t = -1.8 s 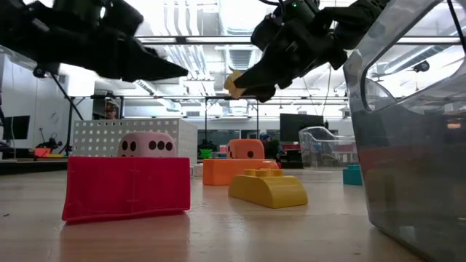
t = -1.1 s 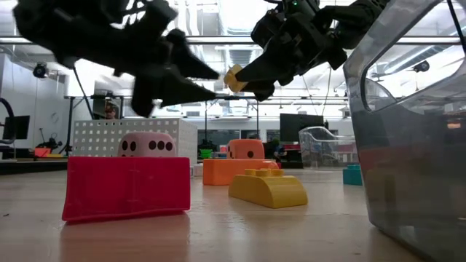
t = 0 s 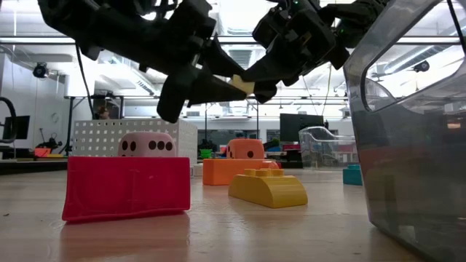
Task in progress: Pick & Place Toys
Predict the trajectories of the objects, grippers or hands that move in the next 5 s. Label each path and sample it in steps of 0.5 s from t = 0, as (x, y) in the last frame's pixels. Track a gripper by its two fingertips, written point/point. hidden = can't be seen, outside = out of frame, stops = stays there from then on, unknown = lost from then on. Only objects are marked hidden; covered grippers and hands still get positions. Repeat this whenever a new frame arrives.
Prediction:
small yellow block: (242, 85) (242, 87) (241, 91) (236, 82) (230, 73) (220, 63) (191, 74) (173, 100) hidden hidden hidden
robot's left gripper: (247, 77)/(244, 97) (245, 83)/(244, 95) (242, 89)/(240, 101) (236, 96)/(234, 108) (232, 93)/(232, 105) (224, 55)/(225, 57) (186, 75)/(192, 73) (170, 104)/(179, 102) (168, 105)/(183, 99) (194, 73)/(197, 60) (189, 81)/(189, 70)
robot's right gripper: (242, 77)/(236, 87) (241, 81)/(238, 84) (242, 82)/(238, 87) (259, 71)/(248, 83) (281, 50)/(267, 62) (311, 61)/(295, 73) (312, 63)/(296, 75) (313, 64)/(296, 76) (313, 64)/(296, 77) (301, 78)/(290, 89) (283, 91)/(275, 98)

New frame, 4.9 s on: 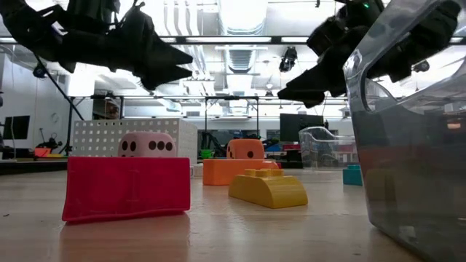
long orange block: (241, 172) (241, 172) (236, 172) (234, 172) (236, 172) (239, 172) (236, 163) (231, 152) (172, 86) (172, 86) (172, 71)
robot's left gripper: (192, 75)/(192, 62) (183, 90)/(183, 78) (183, 89)/(182, 78) (183, 89)/(182, 78) (183, 90)/(182, 80) (182, 91)/(181, 82) (181, 94)/(180, 86) (182, 92)/(179, 84) (164, 74)/(157, 62) (161, 65)/(151, 51) (161, 57)/(150, 41)
robot's right gripper: (286, 89)/(278, 96) (265, 130)/(254, 133) (248, 163)/(236, 162) (245, 142)/(233, 142) (263, 134)/(237, 136) (258, 171)/(235, 165) (256, 178)/(241, 171) (258, 172)/(249, 169) (176, 91)/(170, 96) (170, 89)/(171, 93) (170, 72)/(173, 77)

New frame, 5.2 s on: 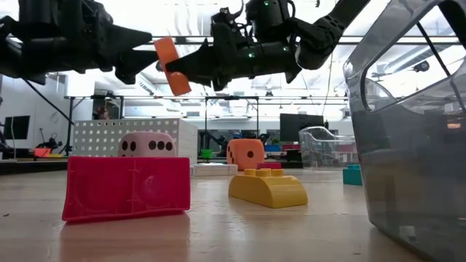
long orange block: (173, 66) (173, 66) (174, 67) (174, 69) (175, 72) (183, 80) (185, 88) hidden hidden hidden hidden
robot's left gripper: (163, 54)/(152, 37) (180, 55)/(173, 39) (182, 51)/(179, 44) (181, 50)/(177, 44) (179, 50)/(175, 45) (187, 56)/(185, 51) (199, 68)/(202, 65) (175, 93)/(180, 93) (172, 93)/(185, 90) (197, 45)/(192, 31) (195, 54)/(187, 42)
robot's right gripper: (169, 68)/(172, 73) (169, 68)/(172, 73) (169, 68)/(171, 73) (169, 68)/(172, 75) (188, 59)/(188, 73) (260, 60)/(247, 76) (282, 63)/(265, 79) (282, 64)/(265, 79) (281, 65)/(265, 80) (271, 81)/(260, 93) (264, 137)/(258, 140)

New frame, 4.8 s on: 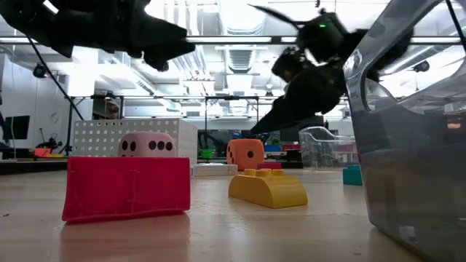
small red block: (269, 169) (269, 169) (269, 169) (271, 169) (267, 166) (216, 88) (210, 79) (211, 86) (213, 89) stops
robot's left gripper: (195, 48)/(187, 35) (194, 60)/(186, 49) (194, 61)/(188, 51) (193, 63)/(187, 53) (193, 65)/(187, 56) (190, 64)/(185, 54) (190, 70)/(182, 73) (202, 73)/(198, 93) (214, 87)/(209, 115) (213, 78)/(208, 105) (221, 74)/(217, 96)
robot's right gripper: (258, 127)/(253, 133) (277, 146)/(268, 145) (271, 172)/(263, 168) (275, 175)/(270, 173) (268, 168)/(265, 167) (215, 92)/(212, 95) (209, 83)/(207, 86) (211, 92)/(209, 95) (214, 94)/(211, 97) (216, 92)/(212, 97) (217, 92)/(212, 97)

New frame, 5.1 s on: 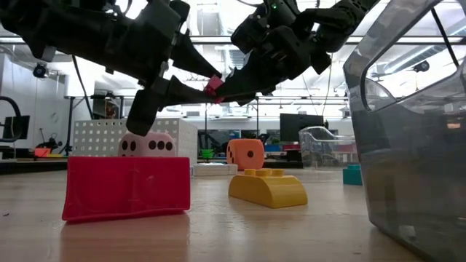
small red block: (216, 89) (218, 90) (216, 90) (212, 80) (206, 71) (184, 88) (173, 104) hidden hidden hidden hidden
robot's left gripper: (221, 76)/(216, 98) (220, 84)/(217, 95) (216, 84)/(214, 95) (211, 82)/(209, 91) (208, 69)/(208, 70) (181, 93)/(184, 93) (167, 105)/(176, 103) (169, 103)/(183, 98) (194, 80)/(196, 66) (194, 74)/(193, 59) (194, 74)/(193, 59)
robot's right gripper: (217, 92)/(212, 97) (219, 92)/(214, 97) (226, 102)/(216, 112) (239, 73)/(225, 84) (295, 66)/(276, 79) (303, 65)/(283, 79) (302, 69)/(283, 82) (301, 72)/(282, 86) (293, 117)/(284, 128) (337, 137)/(333, 148) (353, 144)/(354, 152)

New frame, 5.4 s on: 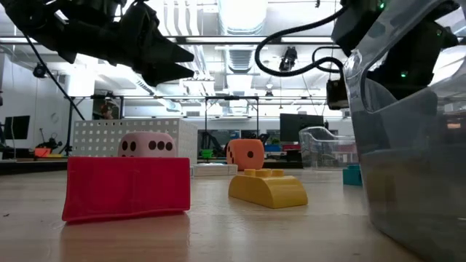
teal block: (355, 175) (355, 175) (336, 160) (306, 139) (261, 110) (257, 110) (253, 106) (251, 106) (249, 103) (242, 104) (237, 108)
robot's left gripper: (194, 74)/(193, 59) (194, 75)/(193, 60) (194, 75)/(193, 61) (194, 76)/(192, 61) (197, 73)/(198, 46) (232, 95)/(236, 66) (244, 111)/(254, 86) (239, 116)/(252, 94) (244, 109)/(254, 89) (245, 107)/(252, 93) (246, 118)/(251, 108)
robot's right gripper: (365, 181)/(365, 180) (362, 185)/(360, 183) (360, 181)/(358, 179) (284, 128)/(282, 128) (262, 118)/(265, 114) (256, 121)/(259, 116) (253, 117)/(256, 112) (251, 115)/(253, 110) (249, 114)/(252, 109) (245, 115)/(247, 110) (238, 119)/(241, 114)

